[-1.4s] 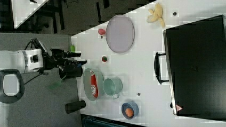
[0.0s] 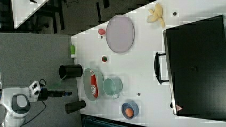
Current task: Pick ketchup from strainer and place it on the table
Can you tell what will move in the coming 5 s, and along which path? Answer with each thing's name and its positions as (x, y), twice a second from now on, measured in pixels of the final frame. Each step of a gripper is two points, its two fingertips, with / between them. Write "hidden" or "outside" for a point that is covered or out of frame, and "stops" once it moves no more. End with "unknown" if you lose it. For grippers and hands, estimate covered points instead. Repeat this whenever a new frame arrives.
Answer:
red ketchup bottle: (94, 85) (94, 85) (93, 84) (93, 83) (92, 82) (88, 86) (86, 91) (87, 92) (89, 93) stops
black robot gripper: (72, 93)/(66, 93) (83, 93)/(78, 94) (88, 92)/(84, 92) (91, 91)/(87, 91) (94, 90)/(90, 90) (88, 90)/(84, 90) (88, 88)/(83, 87) (103, 82)/(97, 80) (118, 76)/(111, 73) (129, 73)/(121, 69) (134, 76)/(124, 71)

